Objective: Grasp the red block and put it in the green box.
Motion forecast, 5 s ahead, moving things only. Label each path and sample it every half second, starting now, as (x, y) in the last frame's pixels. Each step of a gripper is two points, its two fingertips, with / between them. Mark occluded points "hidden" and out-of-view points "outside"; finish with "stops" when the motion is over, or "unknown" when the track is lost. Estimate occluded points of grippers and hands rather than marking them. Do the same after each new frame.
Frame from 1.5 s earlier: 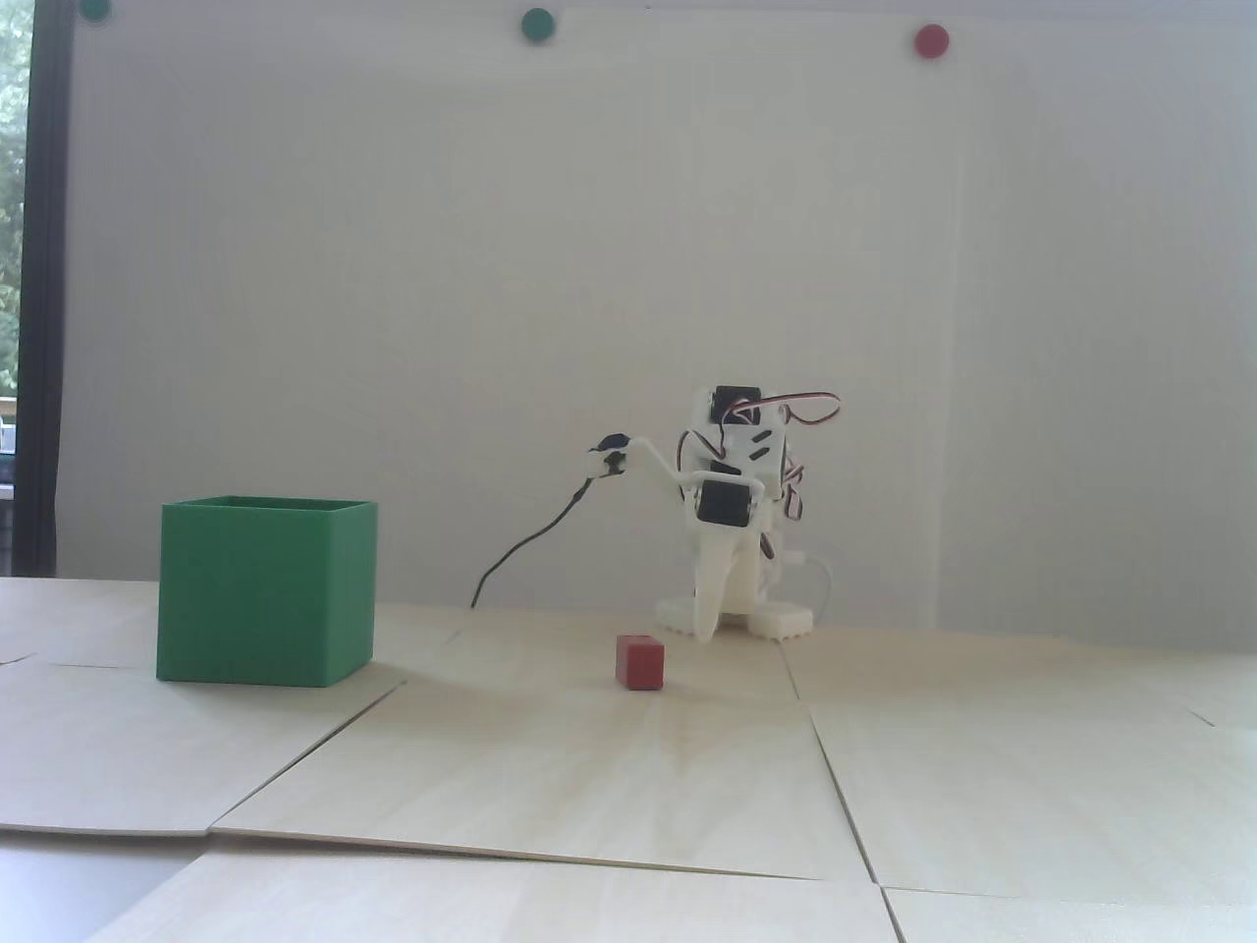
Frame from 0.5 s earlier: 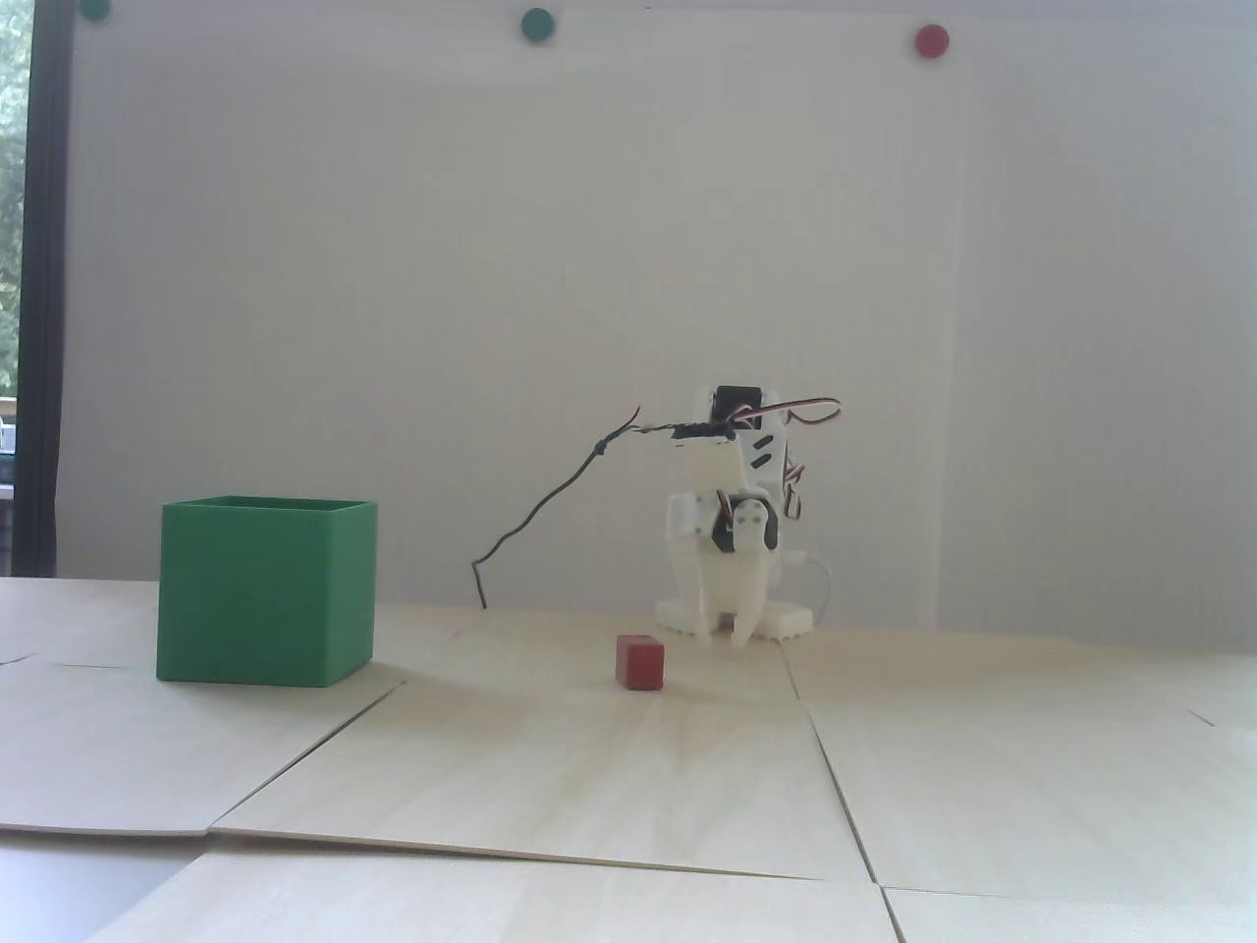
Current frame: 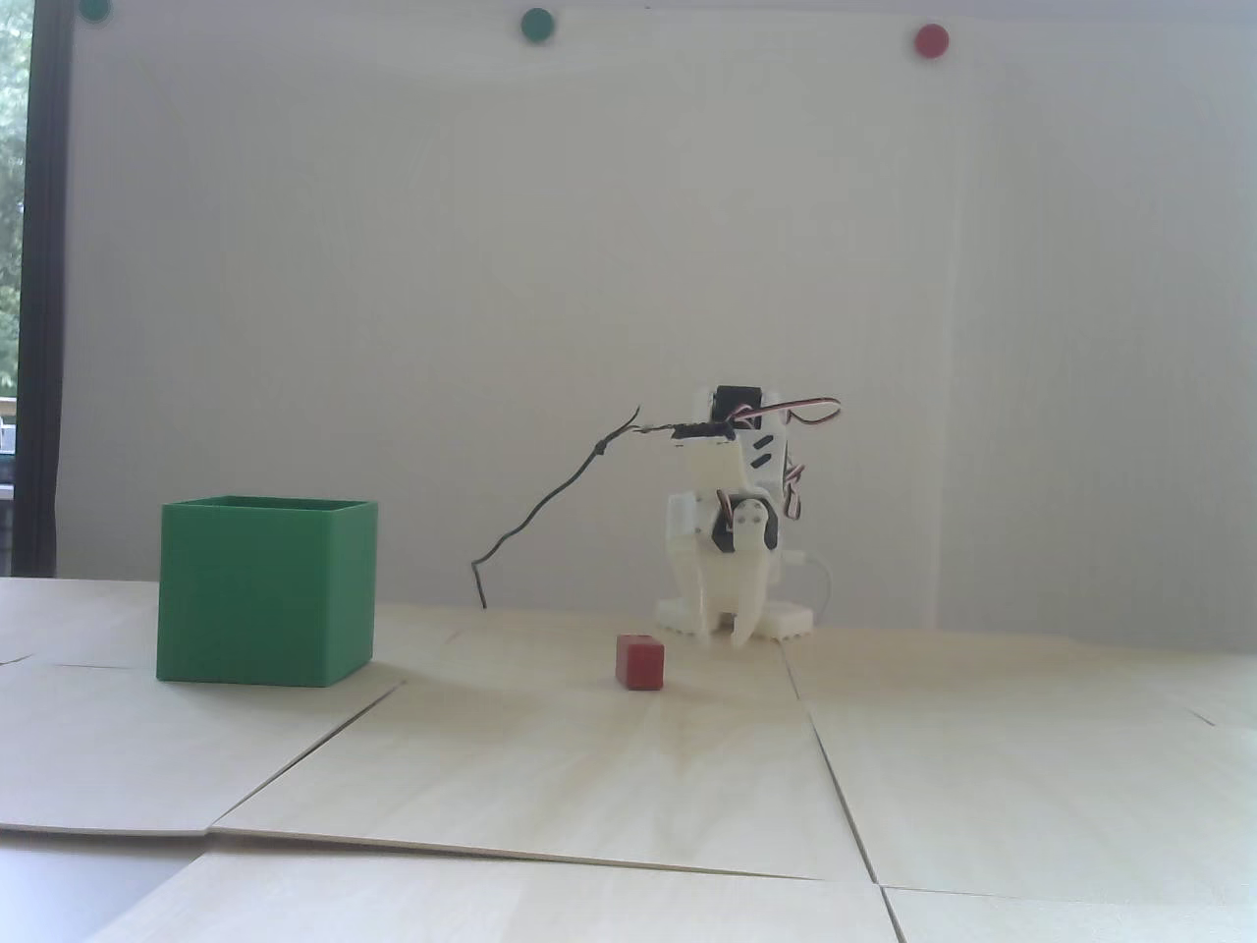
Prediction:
gripper: (717, 633)/(725, 632) (717, 633)/(725, 632) (717, 633)/(725, 632) (717, 634)/(726, 634) (730, 604)/(739, 604) (731, 608)/(752, 608) (677, 606)/(707, 608) (684, 594)/(714, 596) (623, 611)/(650, 614) (602, 616)/(632, 619) (604, 617)/(635, 620)

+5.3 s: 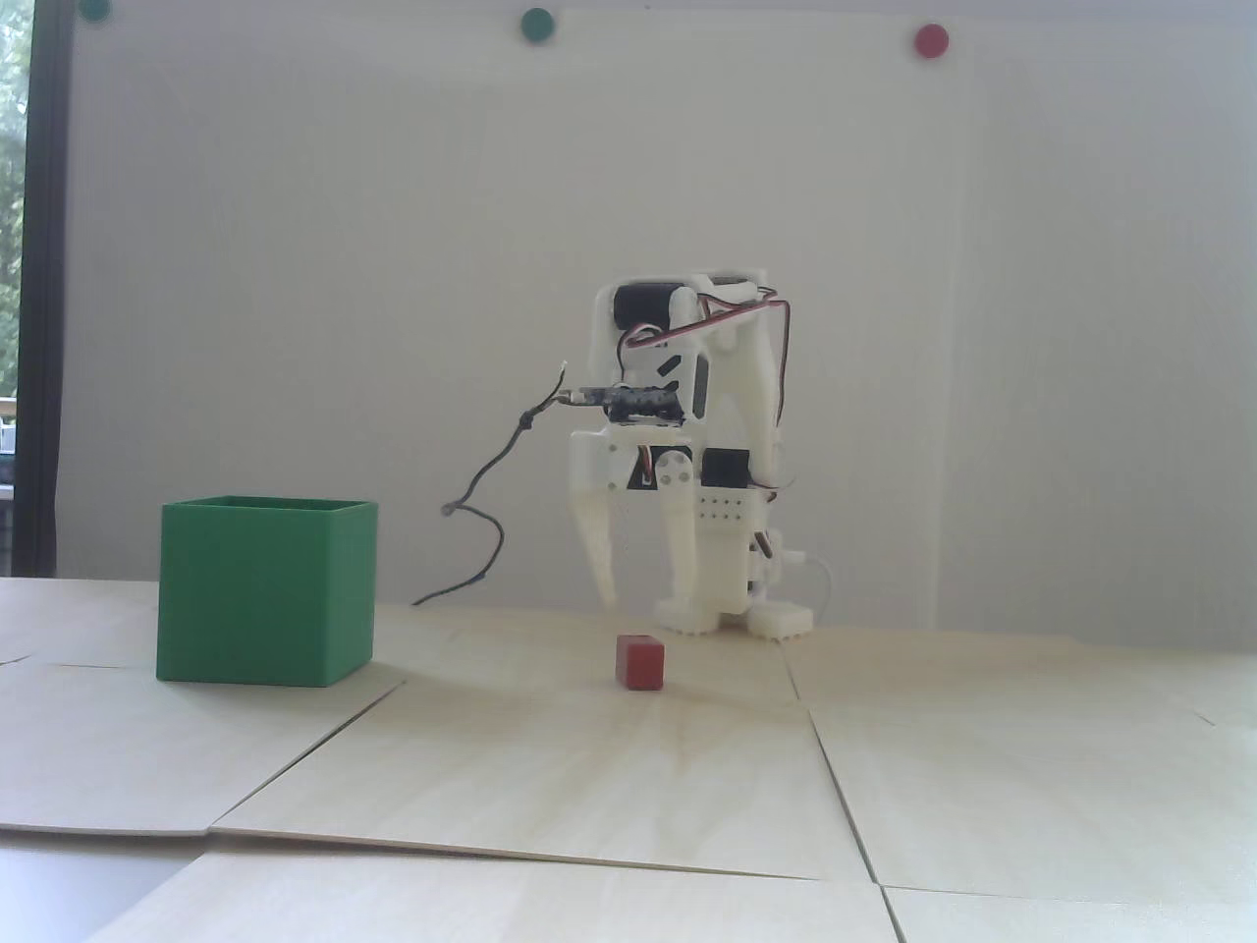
red block: (640, 662) (640, 662) (634, 664) (628, 666) (638, 666) (636, 627) (499, 499) (402, 407) (364, 385) (324, 414) (302, 417)
gripper: (632, 613)/(663, 616) (646, 621)/(677, 624) (646, 644)/(677, 646) (645, 684)/(676, 685) (646, 686)/(663, 687) (635, 644)/(651, 646) (502, 444)/(515, 445) (392, 410)/(399, 411) (350, 381)/(358, 381) (305, 406)/(313, 406) (294, 407)/(308, 407)

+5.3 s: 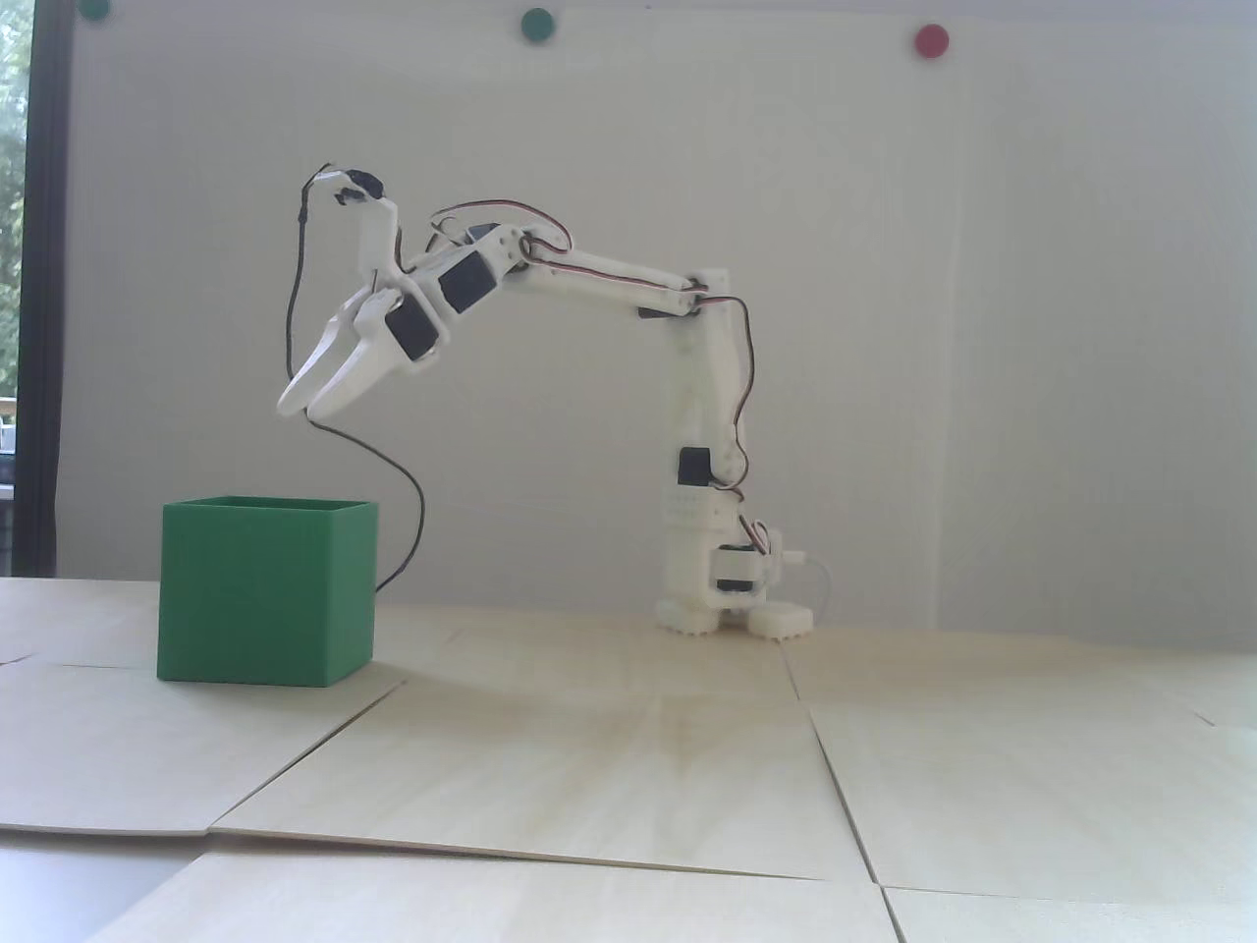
gripper: (298, 408)/(313, 407) (500, 379)/(500, 379) (670, 537)/(671, 537) (696, 639)/(696, 639) (710, 636)/(711, 636) stops

